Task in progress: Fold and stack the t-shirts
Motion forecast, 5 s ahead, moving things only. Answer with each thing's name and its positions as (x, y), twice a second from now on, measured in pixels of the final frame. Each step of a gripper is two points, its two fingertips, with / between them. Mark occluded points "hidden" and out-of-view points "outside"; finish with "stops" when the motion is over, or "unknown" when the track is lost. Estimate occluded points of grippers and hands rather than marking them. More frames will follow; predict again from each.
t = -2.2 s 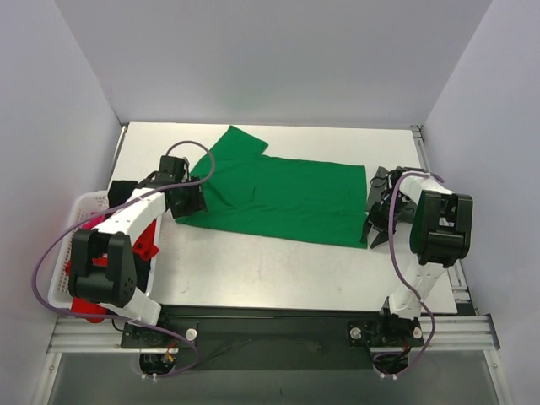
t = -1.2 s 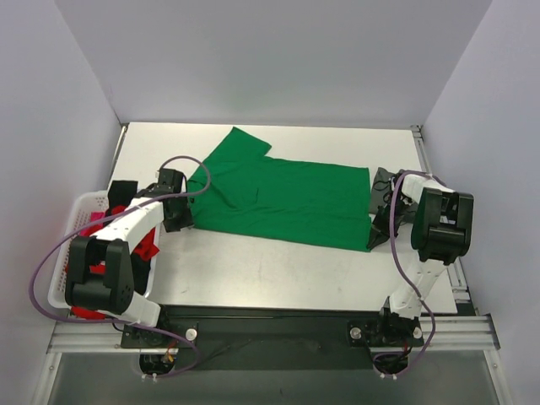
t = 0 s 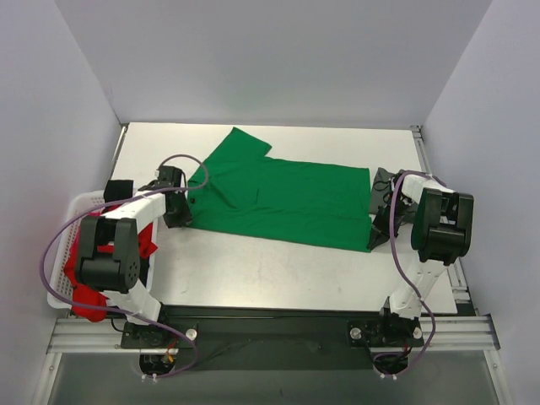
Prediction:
green t-shirt: (278, 196) (278, 197) (279, 197) (279, 197) (278, 204) (275, 222) (272, 240) stops
robot's left gripper: (181, 225)/(187, 223) (180, 227)/(182, 227) (184, 218)/(200, 215) (197, 209)/(214, 206) (209, 215)/(224, 212) (202, 236)/(219, 232) (198, 266)/(216, 262) (196, 251)/(214, 245) (206, 243)/(222, 237) (203, 246)/(218, 240) (202, 247)/(217, 241)
robot's right gripper: (369, 248)/(372, 249) (370, 248)/(372, 249) (368, 243)/(382, 251) (344, 218)/(363, 225) (329, 231)/(347, 238) (332, 261)/(350, 270) (335, 270)/(355, 278) (288, 220)/(306, 222) (250, 233)/(264, 233) (247, 235)/(259, 235) (246, 235)/(255, 235)

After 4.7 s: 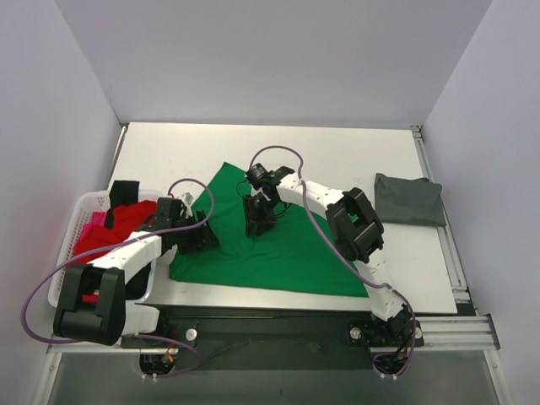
robot's left gripper: (202, 247)/(217, 241) (202, 247)/(217, 241) (202, 247)/(217, 241) (202, 247)/(217, 241) (201, 247)/(216, 241) (199, 228)/(214, 221) (204, 224)/(216, 218) (208, 219)/(216, 216) (214, 219)/(215, 218) stops
robot's right gripper: (247, 235)/(257, 235) (248, 233)/(251, 233) (254, 235)/(256, 235) (256, 233)/(259, 233) (258, 237)/(263, 236) (257, 218)/(274, 219) (251, 227)/(268, 228) (246, 233)/(262, 233) (243, 234)/(258, 234) stops

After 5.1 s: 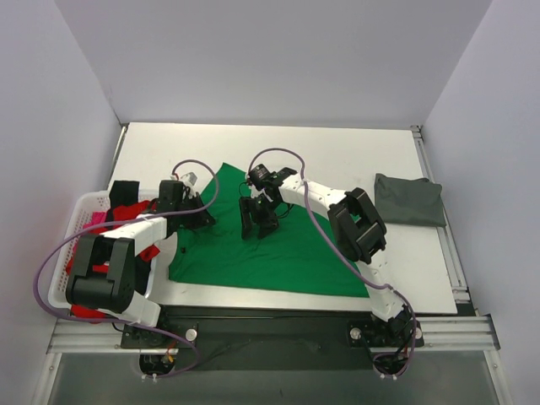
robot's left gripper: (214, 220)/(214, 220) (216, 218)/(216, 218) (215, 216)/(216, 215) (204, 218)/(216, 212) (204, 199)/(216, 192) (216, 183)/(228, 178) (222, 169)/(233, 165) (225, 168)/(236, 164) (223, 162)/(234, 158) (219, 161)/(230, 158) (222, 165)/(230, 163)
robot's right gripper: (243, 238)/(259, 237) (243, 239)/(258, 238) (242, 239)/(258, 239) (242, 240)/(259, 238) (279, 209)/(298, 212) (332, 200)/(349, 207) (351, 203)/(366, 211) (358, 198)/(373, 205) (362, 202)/(369, 205) stops

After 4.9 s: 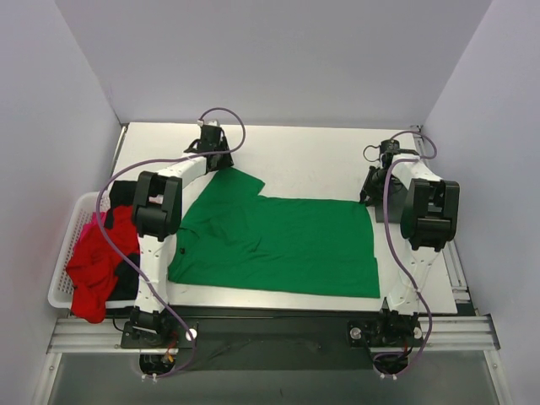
green t-shirt: (271, 241) (271, 241) (271, 241) (273, 226) (274, 221) (275, 221) (276, 229) (276, 234) stops
robot's left gripper: (222, 166)/(231, 163) (224, 165)/(226, 164) (227, 165)/(227, 165) (232, 146)/(232, 146) (231, 151)/(231, 151) (224, 163)/(224, 163) (211, 180)/(211, 180) (204, 191)/(204, 191) (198, 199)/(198, 199) (198, 211)/(198, 211) (198, 218)/(198, 218)
robot's right gripper: (361, 202)/(367, 205) (360, 202)/(366, 205) (359, 203)/(362, 204) (361, 189)/(364, 190) (362, 180)/(365, 181) (363, 190)/(366, 192) (365, 205)/(368, 206) (367, 209)/(371, 210) (368, 216)/(371, 217) (364, 222)/(380, 227) (334, 217)/(350, 219)

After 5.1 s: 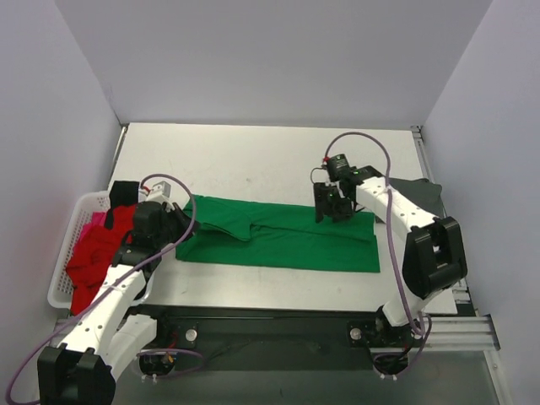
robot's left gripper: (198, 223)/(198, 223) (200, 243)/(200, 243) (201, 247)/(201, 247) (201, 247)/(201, 247) (201, 248)/(201, 248) (201, 250)/(201, 250) (197, 236)/(206, 232) (194, 208)/(204, 204) (182, 194)/(192, 190) (186, 197)/(193, 194) (189, 200)/(194, 198)
robot's right gripper: (317, 220)/(333, 220) (275, 234)/(290, 231) (249, 247)/(260, 245) (243, 243)/(252, 241) (247, 242)/(249, 241) (252, 239)/(255, 239) (250, 241)/(262, 240) (281, 216)/(294, 217) (327, 223)/(341, 227) (335, 221)/(348, 226) (336, 223)/(349, 228)

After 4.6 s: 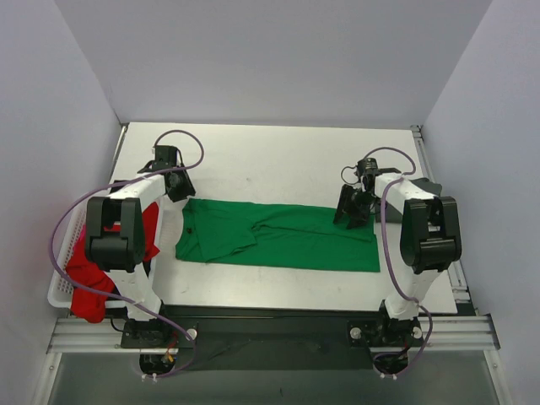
robot's left gripper: (187, 197)/(193, 194) (191, 200)/(192, 199) (191, 201)/(191, 201) (190, 198)/(194, 197) (193, 180)/(204, 176) (228, 214)/(238, 211) (230, 221)/(241, 218) (232, 203)/(243, 201) (238, 182)/(249, 182) (241, 176)/(254, 175) (237, 200)/(250, 197)
robot's right gripper: (335, 222)/(348, 227) (336, 223)/(349, 228) (338, 222)/(351, 228) (338, 222)/(351, 228) (338, 222)/(351, 228) (339, 224)/(351, 229) (333, 230)/(346, 236) (325, 249)/(339, 254) (308, 264)/(323, 268) (316, 260)/(331, 261) (315, 273)/(330, 273)

